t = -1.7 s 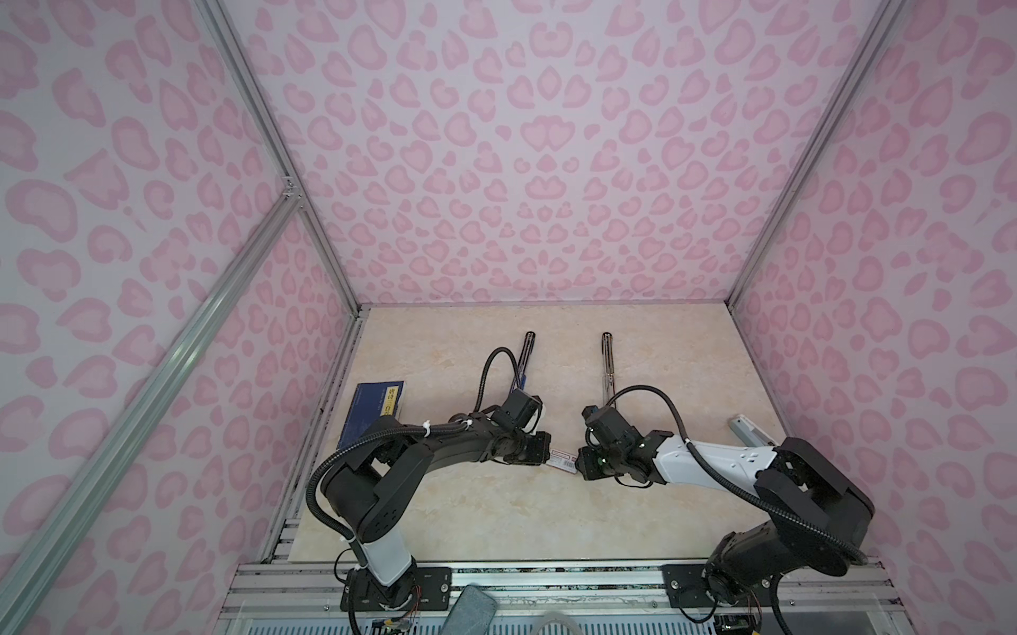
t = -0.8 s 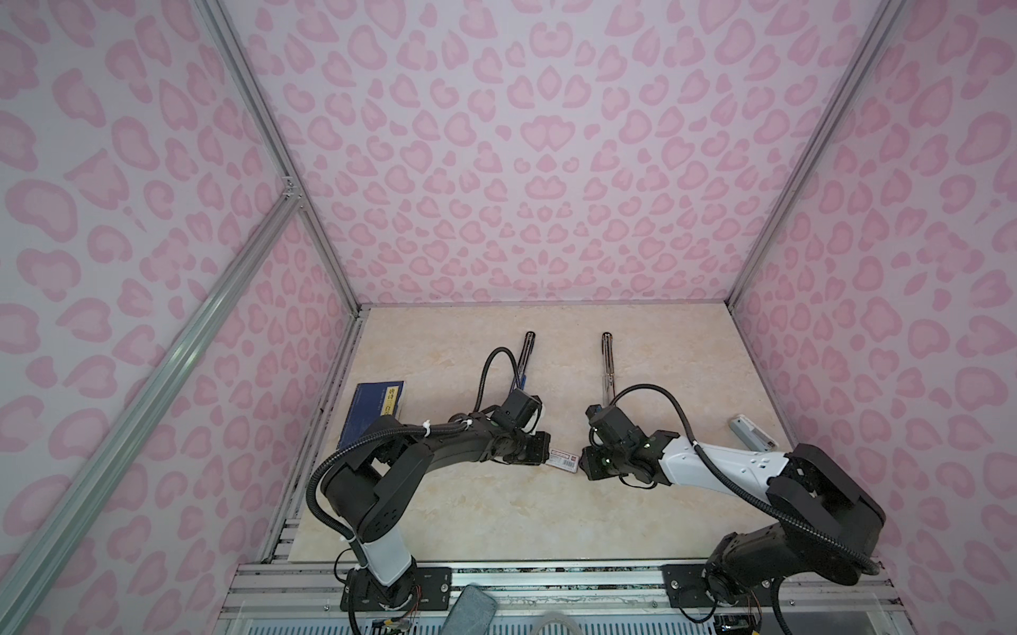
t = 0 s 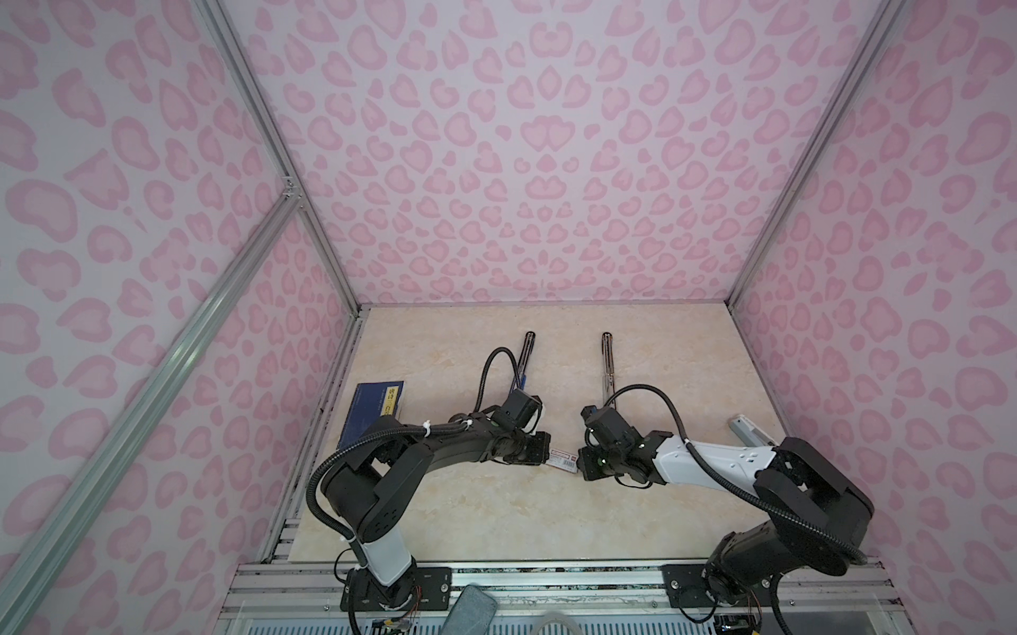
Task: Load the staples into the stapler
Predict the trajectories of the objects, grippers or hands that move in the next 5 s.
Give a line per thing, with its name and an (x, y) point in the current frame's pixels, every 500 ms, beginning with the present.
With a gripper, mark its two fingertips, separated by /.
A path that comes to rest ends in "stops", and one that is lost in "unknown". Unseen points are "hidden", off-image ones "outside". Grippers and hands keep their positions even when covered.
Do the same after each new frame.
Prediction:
robot's right gripper: (579, 465)/(585, 463) (582, 466)/(589, 464) (579, 462)/(593, 458) (576, 464)/(586, 462) (584, 463)/(590, 462) (595, 461)/(599, 461) stops

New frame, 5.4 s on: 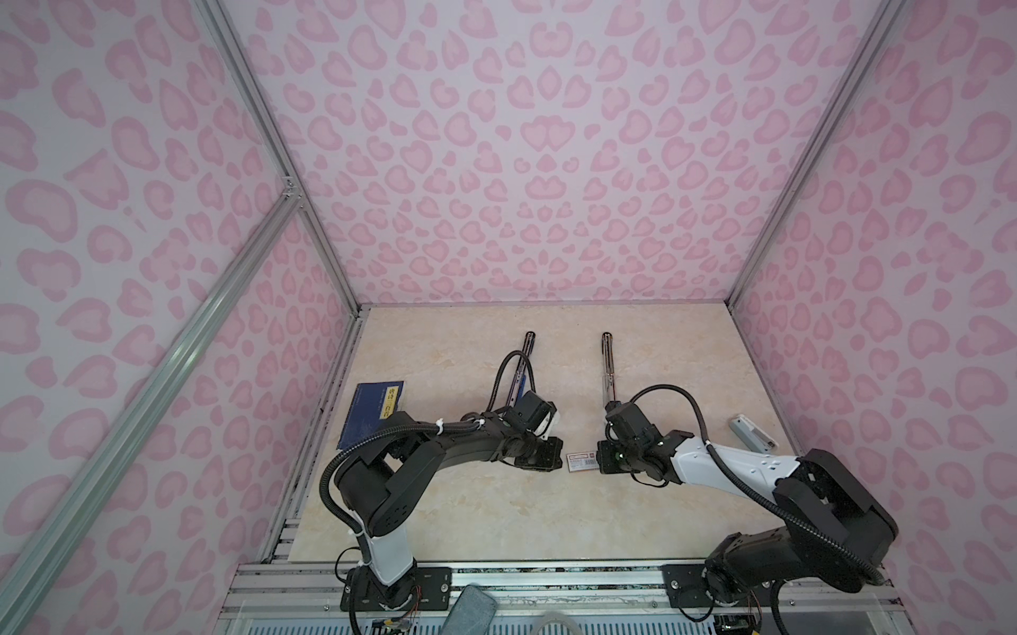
white and red staple box sleeve: (582, 462) (583, 462) (578, 462) (578, 462) (583, 462) (581, 460) (580, 459) (579, 460) (570, 460) (551, 460) (532, 460)
robot's left gripper: (561, 466)/(561, 466) (557, 464)/(569, 465) (562, 464)/(571, 464) (565, 464)/(566, 464) (560, 464)/(562, 464) (558, 461)/(569, 461) (566, 462)/(567, 462) (566, 462)/(566, 462) (562, 461)/(562, 461) (545, 464)/(546, 464) (520, 465)/(520, 465)

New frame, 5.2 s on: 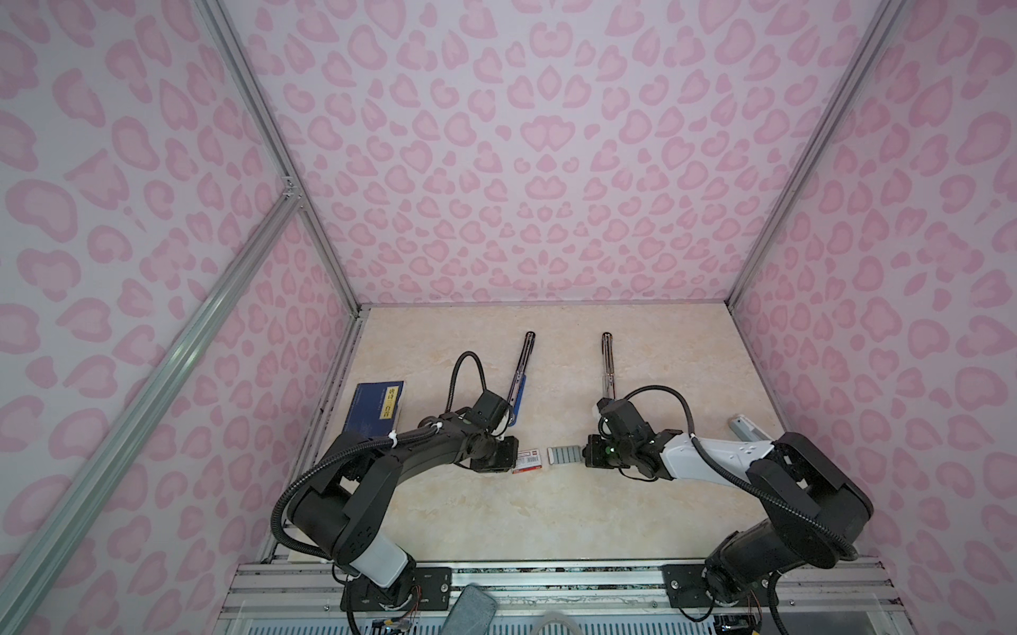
inner tray of staples: (566, 454) (566, 454) (550, 454) stops
small silver staple strip: (574, 454) (574, 454) (557, 456) (549, 456) hidden hidden hidden hidden hidden hidden hidden
robot's left gripper: (511, 465)/(512, 465) (495, 464)/(503, 463) (494, 458)/(506, 457) (508, 448)/(522, 448) (536, 451)/(549, 452) (550, 453)/(558, 454) stops
robot's right gripper: (585, 453)/(585, 453) (584, 454)/(592, 455) (554, 460)/(562, 459) (559, 463)/(565, 463) (560, 463)/(563, 462) (567, 462)/(573, 462) stops

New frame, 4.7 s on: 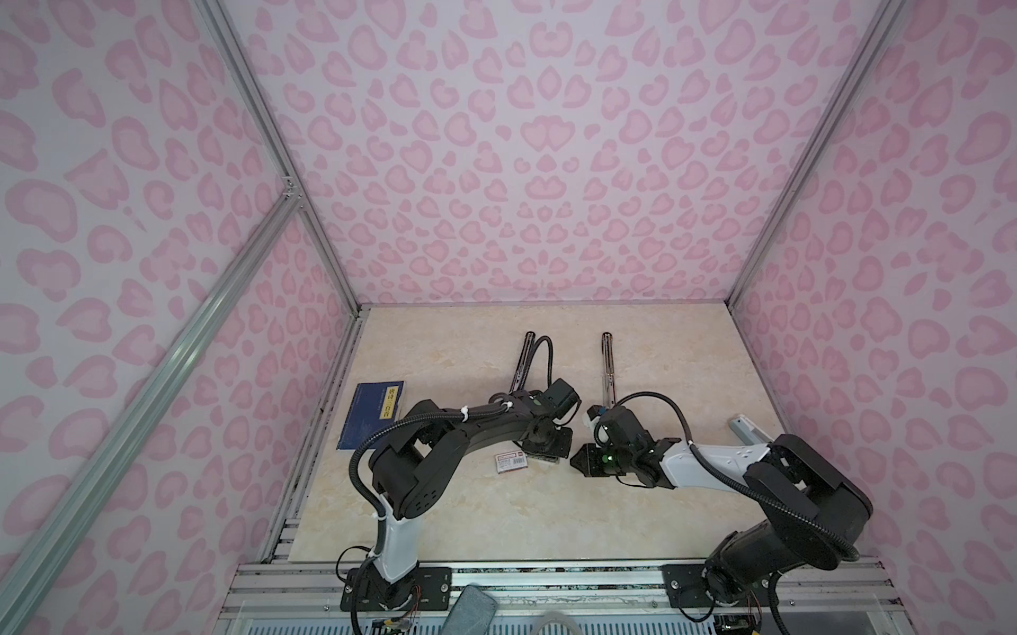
small silver staple strip: hidden hidden hidden hidden (582, 402) (588, 398) (587, 402) (587, 404) (588, 405) (589, 405) (588, 461)
robot's left gripper: (557, 454)/(558, 455) (556, 455)/(556, 455) (554, 445)/(554, 445) (563, 406)/(564, 406) (582, 399)/(583, 399) (587, 400)/(587, 400) (588, 400)/(588, 400) (589, 399)/(589, 399) (588, 400)/(588, 401) (588, 399)/(589, 400) (581, 395)/(586, 400)
robot's right gripper: (571, 463)/(576, 463) (572, 463)/(577, 463) (586, 453)/(590, 454) (606, 404)/(612, 406) (614, 375)/(614, 376) (599, 383)/(597, 381) stops

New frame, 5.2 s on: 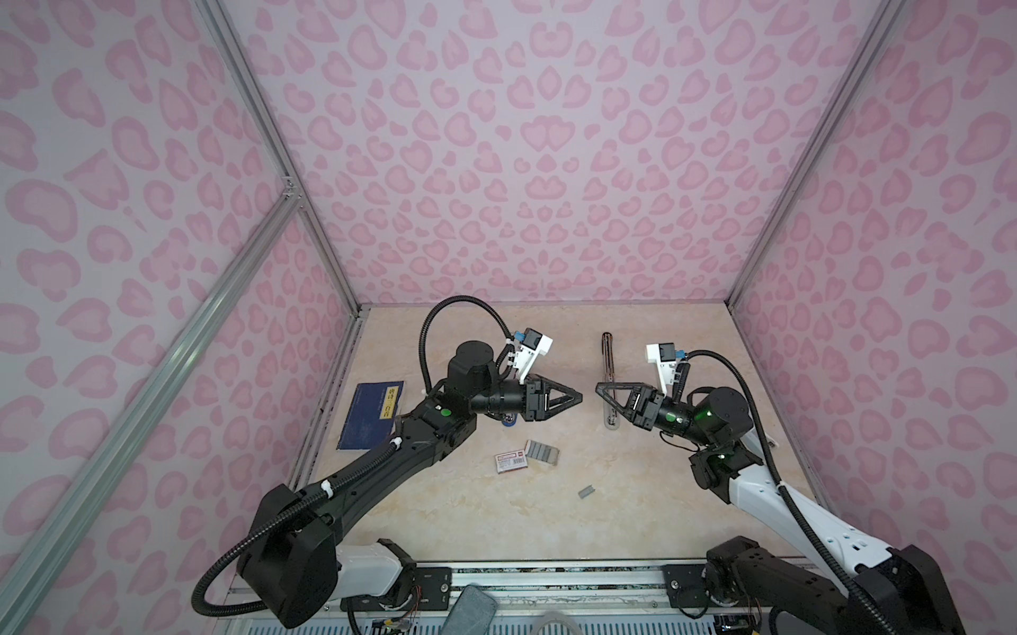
small silver staple strip: (586, 492) (586, 492) (586, 492) hidden hidden hidden hidden (578, 430) (578, 387) stops
robot's left gripper: (574, 394)/(581, 398) (562, 415)/(576, 419) (579, 481)/(590, 489) (583, 494)/(592, 503) (586, 493)/(593, 502) (585, 497)/(592, 505) (587, 499)/(587, 500) (573, 435)/(574, 435) (577, 397)/(577, 397) stops
robot's right gripper: (597, 387)/(597, 386) (608, 405)/(613, 406) (631, 440)/(640, 444) (635, 453)/(643, 457) (636, 453)/(644, 456) (637, 451)/(644, 455) (637, 450)/(644, 454) (618, 426)/(625, 431) (596, 370)/(595, 373) (596, 374)/(592, 372) (588, 377)/(585, 375)

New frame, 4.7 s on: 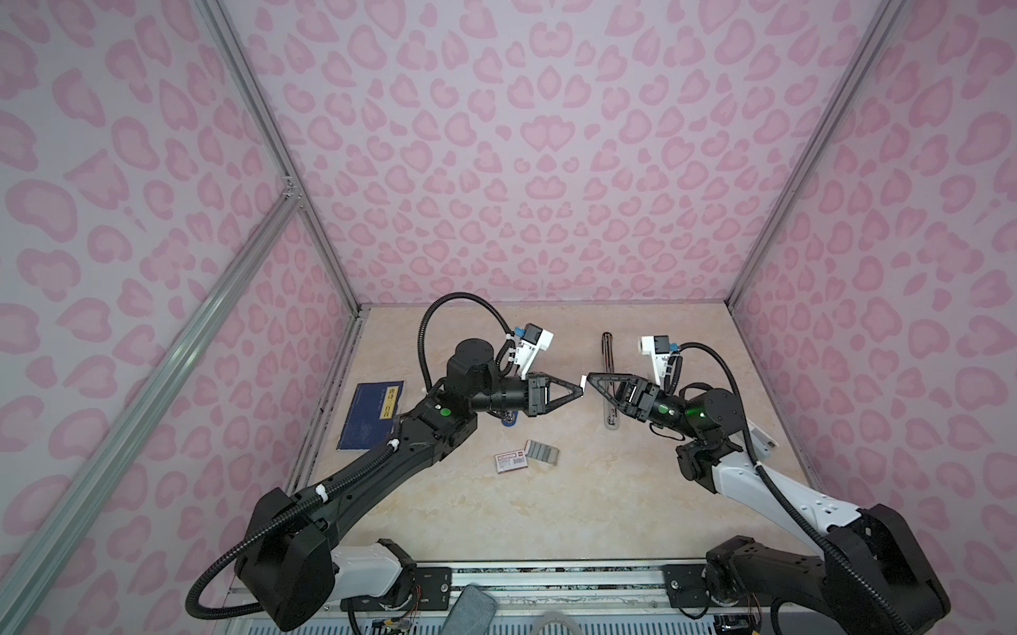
small silver staple strip: (583, 383) (583, 386) (583, 387) (583, 387) (583, 387) (601, 381) (613, 376) hidden hidden hidden hidden
robot's left gripper: (582, 392)/(582, 392) (583, 394)/(583, 394) (583, 394)/(583, 394) (582, 395)/(582, 395) (580, 393)/(586, 396) (542, 388)/(551, 387) (537, 403)/(548, 401) (548, 431)/(564, 431) (542, 434)/(564, 435) stops
robot's right gripper: (592, 378)/(589, 376) (586, 376)/(583, 374) (584, 376)/(581, 375) (584, 378)/(582, 378) (585, 379)/(583, 379) (605, 367)/(605, 367) (621, 376)/(625, 377) (616, 379)/(620, 379) (612, 374)/(617, 374) (611, 366)/(615, 366) (609, 366)/(614, 366)

